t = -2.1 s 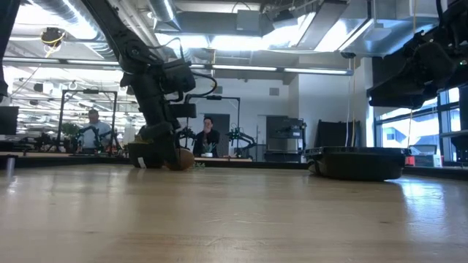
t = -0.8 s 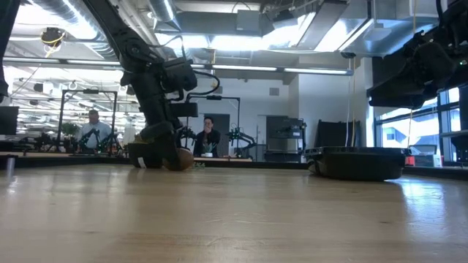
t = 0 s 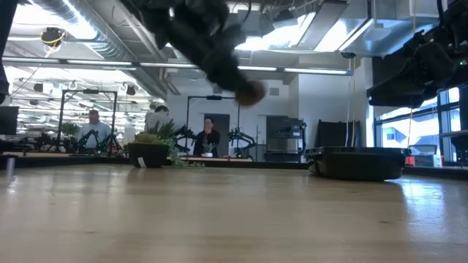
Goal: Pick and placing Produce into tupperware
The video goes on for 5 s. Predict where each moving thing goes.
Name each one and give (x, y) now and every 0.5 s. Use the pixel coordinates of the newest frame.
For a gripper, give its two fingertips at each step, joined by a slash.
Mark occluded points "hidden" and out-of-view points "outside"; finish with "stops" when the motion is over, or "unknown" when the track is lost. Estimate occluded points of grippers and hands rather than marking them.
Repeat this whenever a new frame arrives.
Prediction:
brown potato: (250, 93) (304, 56) (340, 102) (353, 127) (352, 133) hidden hidden hidden hidden hidden hidden
robot's left gripper: (252, 102)/(253, 100) (307, 63)/(313, 57) (351, 100)/(361, 95) (354, 132)/(366, 129) (354, 139)/(366, 137) (355, 138)/(366, 136) (355, 137)/(368, 134) (330, 110)/(339, 105) (258, 84)/(261, 76) (184, 72)/(187, 64) (153, 84)/(155, 77)
robot's right gripper: (370, 96)/(368, 104) (369, 95)/(368, 103) (370, 97)/(369, 106) (370, 97)/(369, 106) (370, 97)/(369, 106) (370, 97)/(369, 106) (370, 97)/(369, 106) (370, 97)/(369, 106) (363, 83)/(365, 91) (360, 76)/(364, 83) (360, 78)/(365, 85)

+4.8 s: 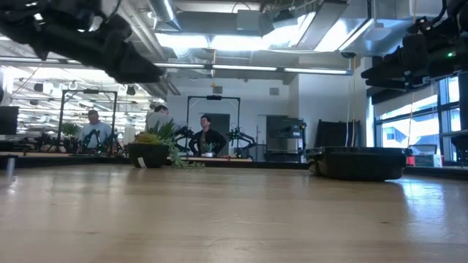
robot's left gripper: (161, 81)/(163, 74) (148, 86)/(149, 79) (145, 84)/(146, 76) (133, 78)/(133, 69) (128, 76)/(127, 66) (131, 84)/(131, 75) stops

